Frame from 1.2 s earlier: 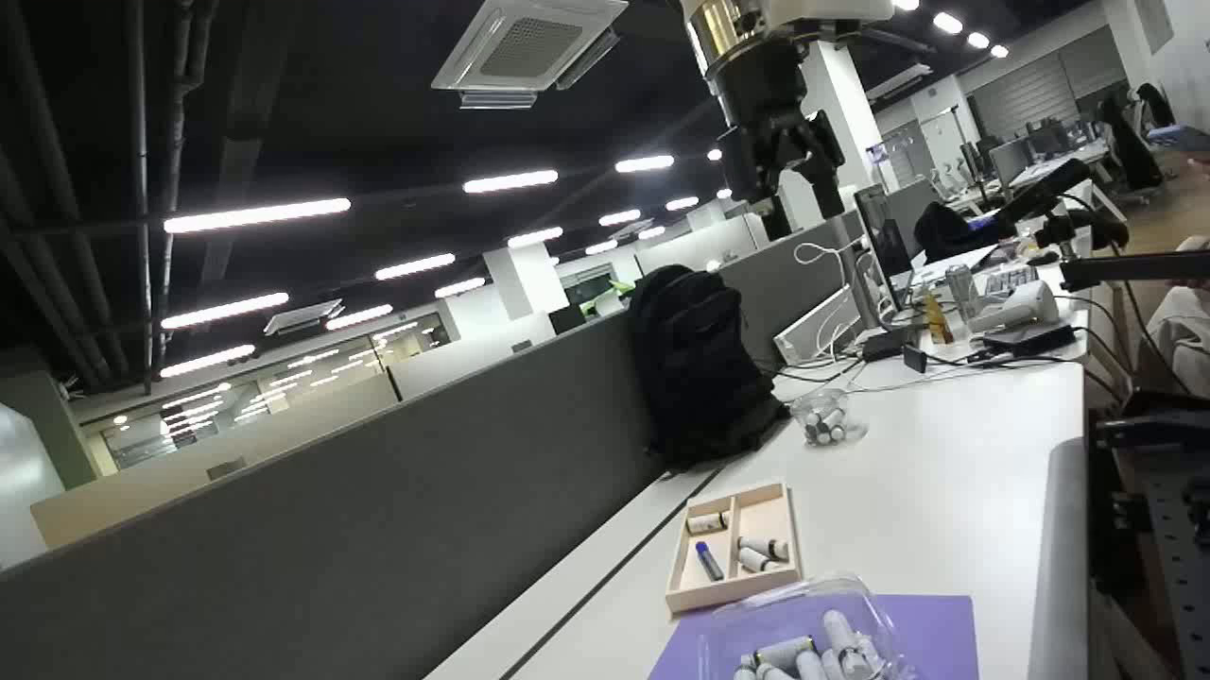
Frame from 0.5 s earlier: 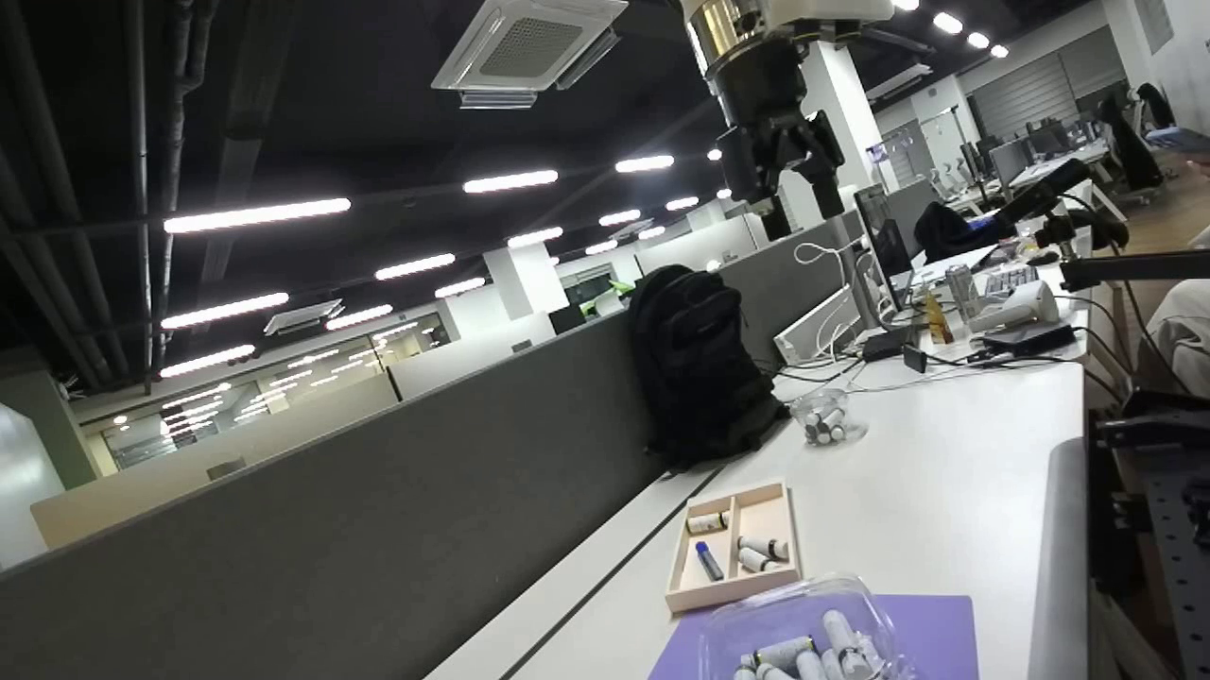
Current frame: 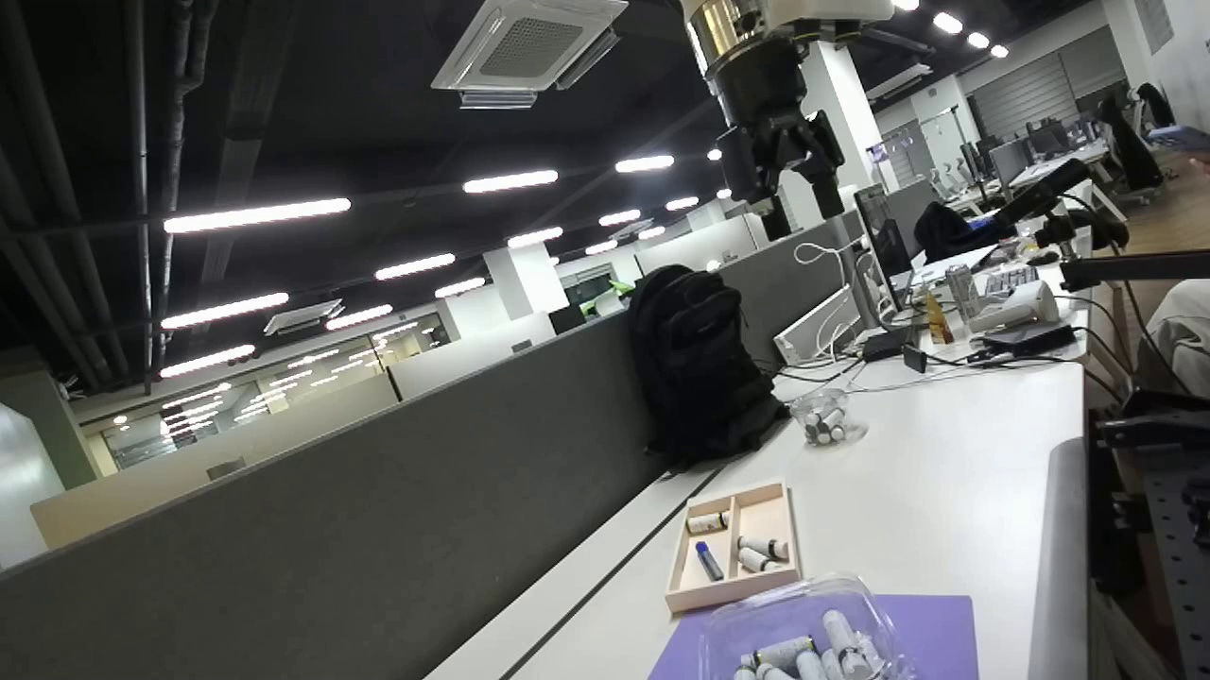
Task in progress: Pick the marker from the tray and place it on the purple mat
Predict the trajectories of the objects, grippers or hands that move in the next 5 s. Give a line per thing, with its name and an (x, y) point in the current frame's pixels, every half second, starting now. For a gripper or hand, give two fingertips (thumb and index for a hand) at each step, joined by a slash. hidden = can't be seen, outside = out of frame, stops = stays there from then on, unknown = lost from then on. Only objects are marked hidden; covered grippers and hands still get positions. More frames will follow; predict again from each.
human hand: outside outside outside outside outside (1185, 173)/(1172, 193) (1191, 187)/(1170, 219) outside outside (1187, 212)/(1159, 229) outside
gripper: (828, 217)/(780, 237) (809, 227)/(760, 247) (756, 285)/(710, 307) (720, 336)/(676, 358) (711, 352)/(670, 373) (705, 366)/(663, 387) (703, 413)/(665, 437) (714, 448)/(681, 476) (707, 471)/(678, 502) (705, 481)/(676, 512) (708, 510)/(688, 548)

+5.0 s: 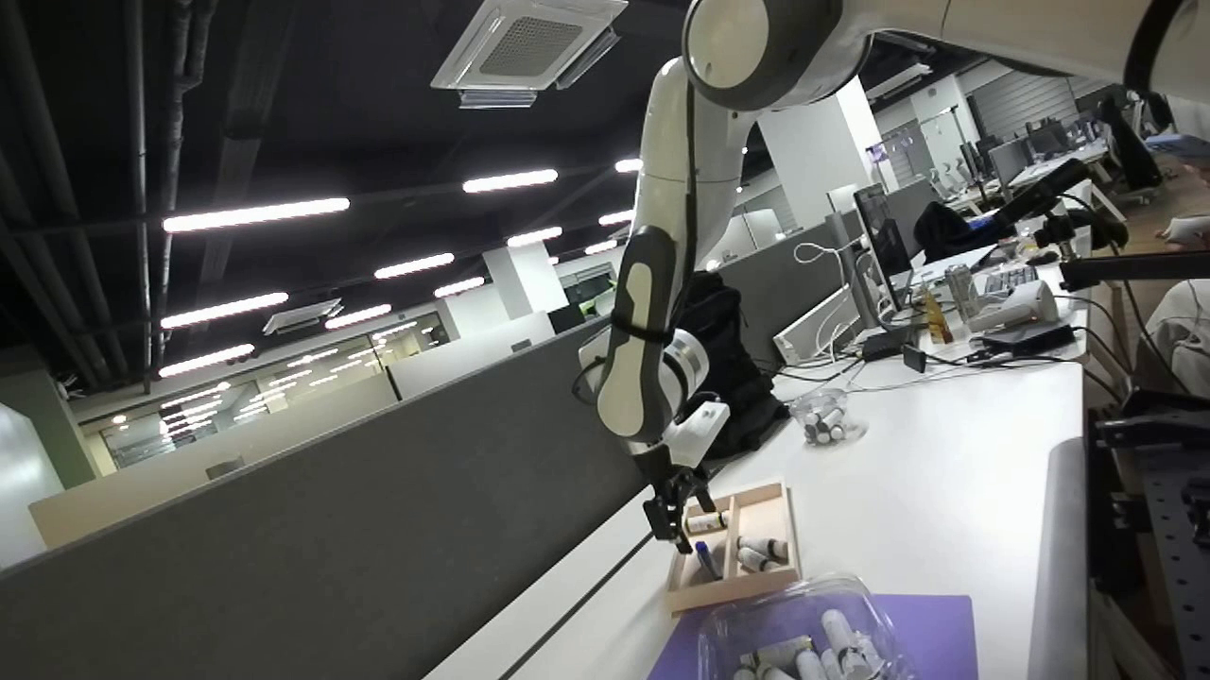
blue-capped marker: (709, 561) (709, 561) (709, 561) (710, 558) (714, 549) (710, 541) (688, 551) (681, 589) (691, 615) stops
gripper: (708, 510)/(688, 548) (703, 527)/(688, 566) (704, 537)/(692, 573) (707, 544)/(698, 567) (695, 555)/(691, 564) (684, 550)/(681, 558) (652, 556)/(649, 564) (640, 601)/(639, 611) (652, 633)/(653, 649) (651, 615)/(655, 655) (637, 555)/(639, 593)

